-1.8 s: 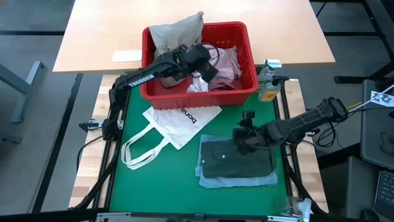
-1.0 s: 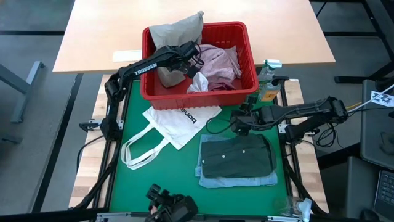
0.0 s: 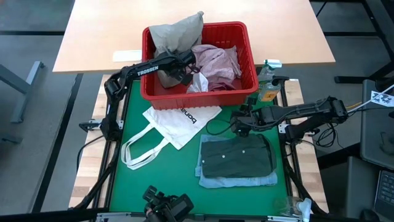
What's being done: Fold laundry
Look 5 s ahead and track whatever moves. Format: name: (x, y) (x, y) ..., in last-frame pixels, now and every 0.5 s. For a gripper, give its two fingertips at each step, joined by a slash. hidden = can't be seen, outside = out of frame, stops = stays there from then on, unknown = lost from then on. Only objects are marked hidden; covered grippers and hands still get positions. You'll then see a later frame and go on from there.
beige shorts: (175, 47) (180, 51) (185, 54) (196, 60) (212, 61) (211, 64) (211, 66) (209, 69) (211, 75) (212, 80) (213, 80)
robot's left gripper: (174, 73)/(178, 76) (185, 70)/(185, 70) (200, 54)/(201, 54) (210, 58)/(210, 58) (212, 38)/(212, 38) (211, 41)/(211, 41) (211, 43)/(211, 43) (211, 46)/(211, 46) (212, 57)/(212, 57) (214, 68)/(214, 68) (213, 68)/(213, 68)
robot's right gripper: (238, 115)/(239, 110) (238, 115)/(239, 110) (236, 106)/(238, 100) (236, 88)/(239, 82) (250, 82)/(253, 76) (250, 67)/(253, 63) (239, 66)/(240, 63) (236, 69)/(234, 66) (235, 59)/(236, 57) (233, 67)/(232, 65) (237, 72)/(235, 70)

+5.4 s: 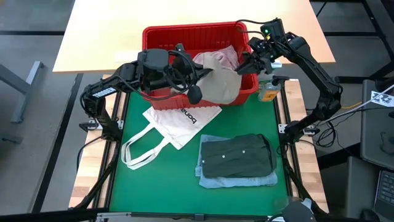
beige shorts: (213, 81) (213, 81) (211, 71) (209, 61) (208, 54) (210, 52) (213, 56) (218, 56) (221, 58) (222, 63) (223, 63)
robot's left gripper: (213, 69)/(213, 69) (213, 68)/(213, 68) (211, 63)/(211, 63) (194, 30)/(197, 33) (174, 14)/(182, 20) (173, 39)/(180, 46) (182, 75)/(186, 81) (200, 93)/(203, 100) (210, 97)/(214, 103) (212, 100)/(215, 107) (218, 110)/(221, 117)
robot's right gripper: (238, 73)/(236, 71) (237, 76)/(236, 74) (232, 86)/(231, 86) (225, 65)/(225, 65) (232, 31)/(231, 31) (232, 29)/(232, 28) (232, 27)/(232, 27) (243, 12)/(243, 11) outside outside outside

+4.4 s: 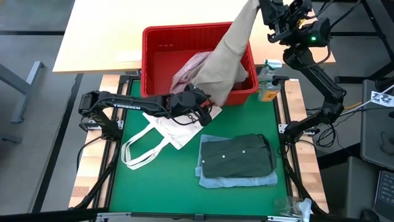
robot's left gripper: (211, 98)/(215, 104) (216, 110)/(218, 117) (226, 109)/(229, 115) (224, 100)/(228, 106) (230, 103)/(234, 109) (228, 105)/(232, 112) (221, 110)/(226, 115) (224, 104)/(228, 110) (226, 102)/(231, 107) (224, 93)/(230, 98) (224, 93)/(225, 93)

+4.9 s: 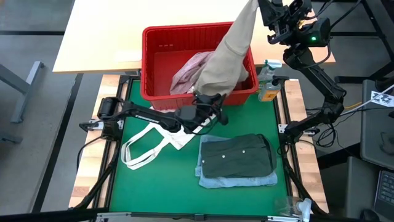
beige shorts: (226, 59) (214, 62) (201, 65) (194, 70) (203, 83) (209, 102) (206, 116) (202, 130) (198, 144) (200, 150) (203, 157)
robot's left gripper: (225, 93)/(227, 94) (192, 68)/(192, 68) (158, 42)/(158, 42) (149, 60)/(149, 60) (158, 91)/(159, 91) (163, 128)/(163, 128) (166, 153)/(166, 153) (164, 175)/(164, 175) (165, 190)/(165, 190) (164, 197)/(164, 198) (161, 198)/(162, 202)
robot's right gripper: outside outside (258, 0)/outside (254, 42)/(254, 42) (265, 69)/(265, 69) (273, 98)/(273, 98) (269, 124)/(269, 124) (266, 149)/(266, 149) (267, 166)/(268, 166) (267, 176)/(267, 176) (267, 177)/(268, 176)

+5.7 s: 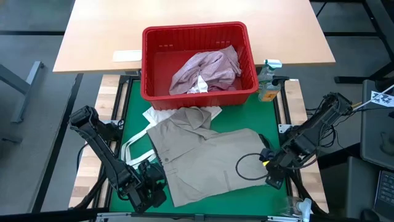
robot's left gripper: (164, 179)/(166, 184) (166, 174)/(168, 179) (167, 172)/(169, 177) (167, 172)/(170, 177) (167, 171)/(170, 176) (167, 171)/(170, 176) (167, 168)/(170, 173) (163, 148)/(167, 152) (167, 136)/(170, 140) (173, 128)/(176, 132) (174, 125)/(177, 129)
robot's right gripper: (272, 180)/(274, 175) (244, 157)/(245, 150) (214, 148)/(213, 142) (200, 132)/(199, 126) (198, 130)/(197, 125) (197, 127)/(197, 125) (203, 125)/(203, 125) (210, 118)/(210, 118) (217, 118)/(217, 118) stops

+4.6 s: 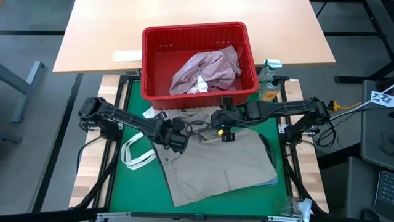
robot's left gripper: (174, 126)/(177, 131) (173, 124)/(176, 128) (178, 130)/(178, 131) (212, 144)/(212, 144) (233, 131)/(233, 131) (244, 124)/(245, 127) (247, 128)/(248, 134) (244, 124)/(246, 131) (245, 134)/(246, 142) (238, 138)/(240, 147) (189, 128)/(191, 135)
robot's right gripper: (218, 119)/(218, 118) (219, 119)/(219, 118) (219, 118)/(219, 117) (221, 109)/(221, 108) (215, 102)/(215, 102) (214, 105)/(214, 105) (218, 105)/(218, 105) (218, 105)/(218, 104) (222, 105)/(222, 105) stops

